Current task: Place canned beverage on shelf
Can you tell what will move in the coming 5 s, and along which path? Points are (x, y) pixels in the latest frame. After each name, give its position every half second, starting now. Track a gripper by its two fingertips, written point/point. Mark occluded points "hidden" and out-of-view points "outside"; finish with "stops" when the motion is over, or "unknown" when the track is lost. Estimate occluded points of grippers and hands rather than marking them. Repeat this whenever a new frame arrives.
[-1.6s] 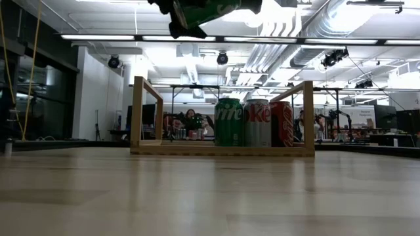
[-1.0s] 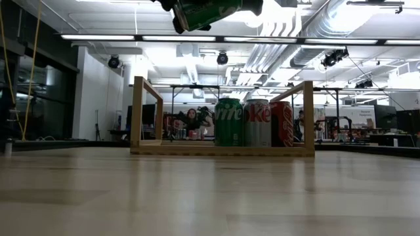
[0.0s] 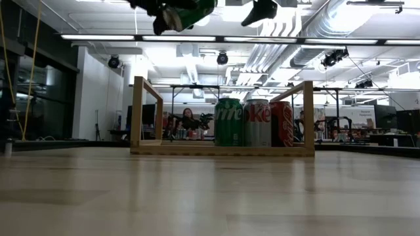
green Sprite can: (189, 10) (196, 13) (203, 15) (210, 19) (222, 26) (224, 53) (221, 87) (222, 102) (222, 116) (223, 121) (223, 122)
robot's left gripper: (193, 26)/(196, 9) (208, 31)/(212, 10) (208, 28)/(217, 13) (210, 29)/(220, 15) (212, 33)/(222, 16) (179, 8)/outside outside outside outside stops
robot's right gripper: (236, 1)/(241, 25) outside/(218, 15) outside/(208, 18) outside/(208, 21) (204, 4)/(213, 22) (212, 30)/(223, 39) (209, 73)/(221, 80) (209, 92)/(222, 97) (208, 106)/(222, 110) stops

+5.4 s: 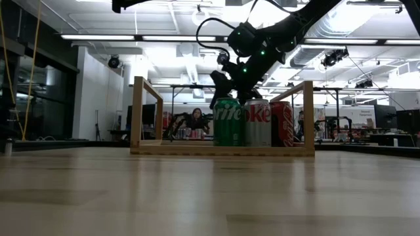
green Sprite can: (224, 123) (226, 123) (226, 123) (226, 123) (223, 124) (218, 125) (213, 126) (213, 126) (215, 126) (221, 125) (220, 125)
robot's right gripper: (211, 109)/(226, 113) (214, 111)/(228, 114) (214, 111)/(228, 115) (215, 112)/(229, 116) (215, 113)/(230, 116) (206, 98)/(221, 104) (197, 77)/(211, 86) (196, 96)/(197, 97) (196, 108)/(197, 109) (212, 114)/(212, 114) (204, 111)/(204, 111)

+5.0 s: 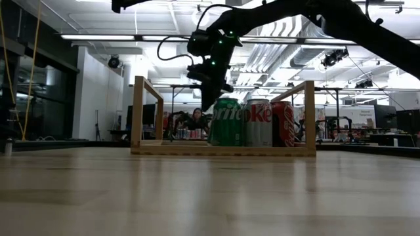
robot's right gripper: (204, 111)/(204, 111) (185, 110)/(185, 110) (182, 121)/(182, 121) (195, 132)/(195, 132) (205, 136)/(205, 136) (195, 138)/(195, 138) (201, 146)/(201, 146) (191, 128)/(191, 128) (190, 95)/(191, 96) (204, 98)/(208, 102) (214, 104)/(216, 105)

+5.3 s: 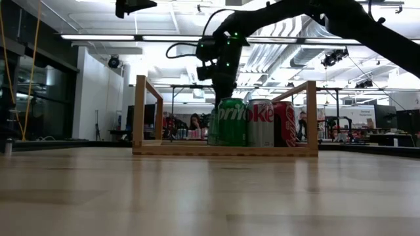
green Sprite can: (220, 125) (222, 125) (224, 125) (226, 125) (229, 125) (230, 125) (232, 125) (232, 125) (226, 125) stops
robot's right gripper: (218, 113)/(220, 113) (220, 113)/(222, 113) (228, 112)/(228, 110) (228, 110)/(229, 111) (227, 110)/(229, 111) (230, 110)/(232, 111) (230, 110)/(232, 111) (230, 110)/(232, 110) (233, 110)/(236, 110) (232, 108)/(235, 109) (219, 90)/(225, 94)

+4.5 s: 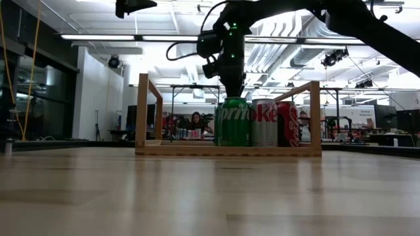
robot's left gripper: (158, 5)/outside (158, 5)/outside (158, 5)/outside (158, 5)/outside (158, 6)/outside (159, 2)/outside (150, 12)/outside outside outside outside outside
robot's right gripper: (232, 108)/(235, 108) (214, 88)/(221, 93) (196, 91)/(202, 91) (201, 107)/(201, 106) (213, 112)/(213, 112) (209, 96)/(209, 96) (222, 36)/(222, 36) (284, 28)/(284, 28) (308, 22)/(308, 22) (305, 33)/(305, 33) (301, 46)/(301, 46)

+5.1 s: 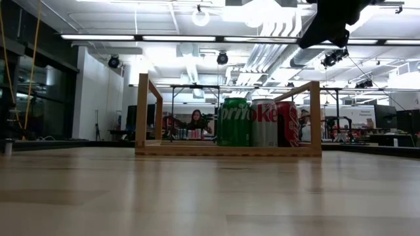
green Sprite can: hidden hidden hidden hidden (176, 7) (183, 32) (194, 74) (205, 117) (212, 126) (217, 126) (222, 127)
robot's left gripper: outside outside outside outside outside (181, 39)/(185, 33) (199, 95)/(205, 92) (201, 118)/(207, 115) (212, 119)/(218, 115) (211, 112)/(218, 108) (199, 108)/(206, 102)
robot's right gripper: (300, 49)/(300, 49) (300, 51)/(300, 51) (301, 52)/(301, 52) (304, 55)/(304, 55) (279, 24)/(279, 24) outside (258, 10)/(258, 10) (261, 19)/(261, 20) (262, 23)/(262, 23) stops

